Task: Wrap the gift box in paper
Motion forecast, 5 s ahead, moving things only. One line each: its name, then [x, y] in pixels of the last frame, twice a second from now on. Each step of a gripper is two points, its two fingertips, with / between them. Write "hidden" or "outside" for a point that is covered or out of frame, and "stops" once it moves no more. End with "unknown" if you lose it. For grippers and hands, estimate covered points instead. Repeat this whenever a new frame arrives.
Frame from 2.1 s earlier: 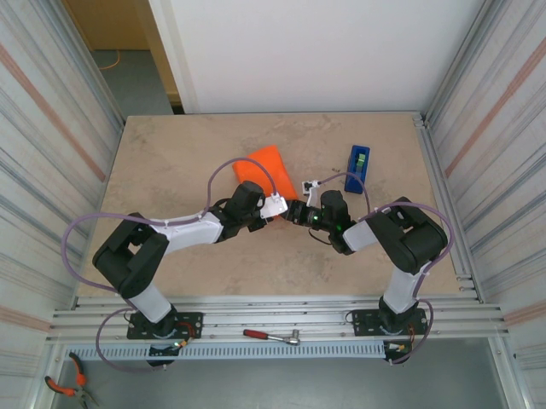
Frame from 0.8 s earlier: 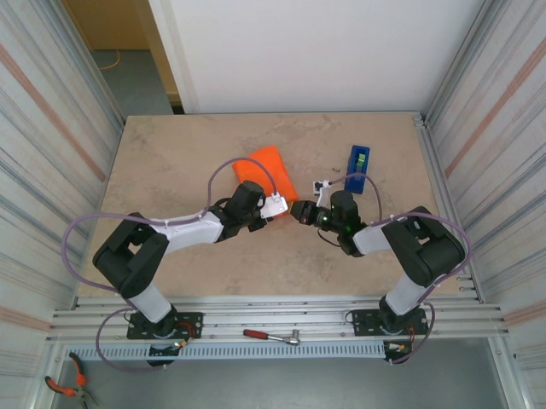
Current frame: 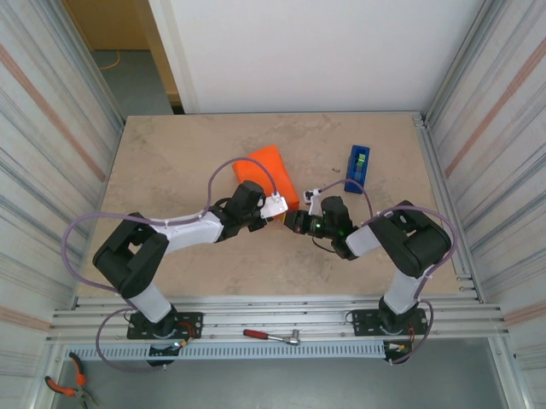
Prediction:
robot's left gripper: [266, 201]/[270, 212] [266, 202]/[270, 212] [266, 202]/[270, 212] [266, 201]/[270, 212] [266, 201]/[270, 212] [265, 201]/[269, 211] [269, 196]/[275, 209] [278, 179]/[286, 191] [271, 181]/[281, 193] [209, 161]/[229, 156] [223, 169]/[238, 157]
robot's right gripper: [281, 216]/[281, 216] [279, 211]/[279, 211] [282, 218]/[282, 218] [277, 211]/[277, 211] [279, 214]/[280, 214] [275, 204]/[275, 204] [294, 211]/[295, 211] [294, 213]/[294, 214] [298, 216]/[299, 216] [305, 207]/[322, 212] [308, 213]/[324, 218]

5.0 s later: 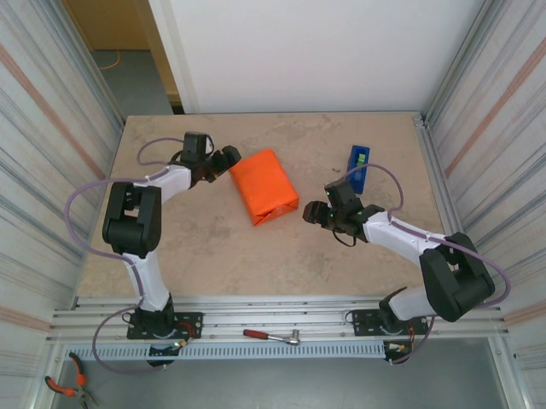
gift box in orange wrapping paper: [264, 187] [267, 187] [271, 186] [273, 193] [272, 195] [271, 196] [271, 193] [272, 193] [273, 197] stops
robot's left gripper: [223, 169]/[238, 157] [240, 168]/[243, 166] [255, 152]/[256, 152] [258, 179]/[259, 180] [231, 159]/[248, 165] [231, 152]/[250, 152] [249, 176]/[251, 176] [252, 167]/[253, 167] [255, 174]/[256, 174] [236, 173]/[254, 175] [210, 166]/[236, 172]
robot's right gripper: [308, 213]/[324, 218] [308, 213]/[325, 218] [314, 207]/[331, 213] [322, 195]/[339, 202] [315, 163]/[335, 170] [288, 168]/[311, 169] [297, 180]/[311, 178] [298, 171]/[299, 171] [303, 185]/[304, 185] [293, 183]/[312, 186] [303, 184]/[332, 189]

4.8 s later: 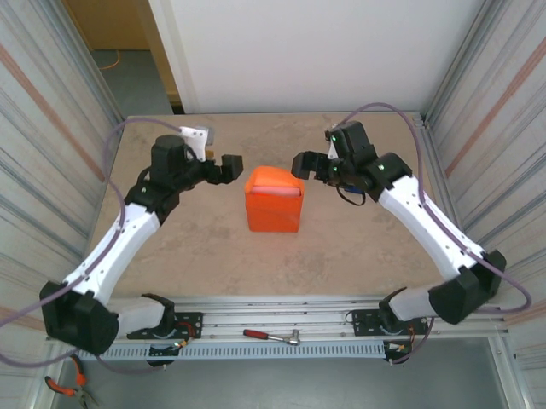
robot's left gripper: [215, 153]/[241, 159] [227, 193]/[251, 204] [239, 195]/[265, 206] [242, 180]/[270, 192] [240, 178]/[268, 189] [216, 161]/[245, 168] [236, 183]/[260, 191] [239, 177]/[258, 182] [249, 170]/[263, 175] stops
robot's right gripper: [297, 168]/[327, 174] [309, 214]/[336, 216] [304, 213]/[330, 215] [300, 210]/[326, 212] [284, 187]/[312, 189] [287, 188]/[314, 191] [287, 188]/[314, 192] [286, 188]/[313, 191] [286, 188]/[314, 191] [292, 183]/[321, 185] [288, 188]/[306, 189]

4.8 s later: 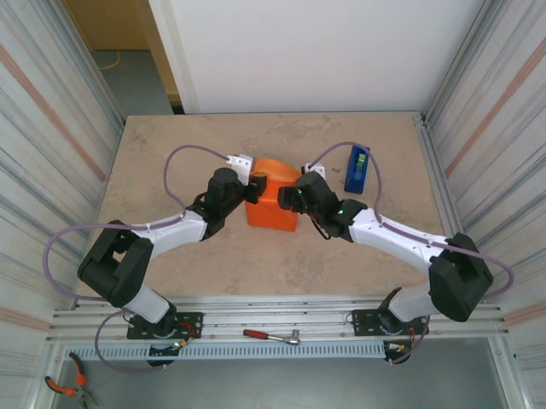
robot's left gripper: [252, 171]/[263, 175] [251, 172]/[264, 176] [239, 168]/[255, 172] [254, 179]/[255, 179] [253, 172]/[260, 174] [256, 173]/[257, 174] [233, 179]/[261, 184] [212, 164]/[242, 169] [231, 188]/[258, 198] [235, 185]/[262, 193] [236, 181]/[261, 187]
robot's right gripper: [286, 191]/[310, 191] [292, 185]/[305, 186] [292, 184]/[305, 185] [293, 184]/[304, 185] [294, 184]/[304, 184] [293, 183]/[302, 183] [287, 185]/[296, 185] [287, 186]/[295, 185] [287, 186]/[295, 186] [286, 186]/[295, 186] [280, 180]/[308, 181]

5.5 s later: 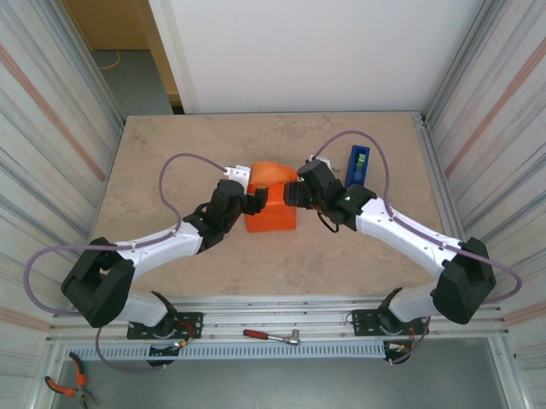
robot's left gripper: [237, 181]/[261, 187] [238, 180]/[261, 186] [238, 181]/[261, 186] [238, 181]/[261, 186] [239, 181]/[261, 186] [232, 178]/[256, 183] [224, 165]/[246, 169] [240, 184]/[256, 188] [248, 184]/[250, 184] [247, 180]/[252, 181] [243, 179]/[261, 184]
robot's right gripper: [291, 190]/[316, 191] [298, 188]/[299, 188] [291, 179]/[302, 179] [285, 177]/[310, 177] [285, 182]/[313, 182] [287, 185]/[313, 187] stops

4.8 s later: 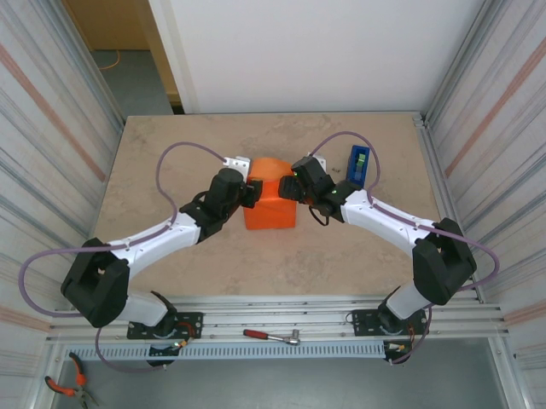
robot's left gripper: [242, 177]/[257, 181] [243, 180]/[259, 183] [242, 179]/[254, 182] [246, 178]/[257, 179] [247, 178]/[256, 179] [248, 178]/[252, 179] [248, 178]/[252, 179] [249, 178]/[253, 178] [249, 178]/[252, 178] [242, 177]/[255, 180] [227, 173]/[244, 175]
robot's right gripper: [286, 186]/[311, 189] [285, 188]/[311, 192] [283, 176]/[314, 183] [284, 155]/[315, 167] [282, 149]/[311, 163] [283, 166]/[312, 173] [287, 185]/[307, 186] [292, 180]/[298, 180] [283, 178]/[303, 178] [283, 184]/[302, 185] [283, 183]/[300, 185]

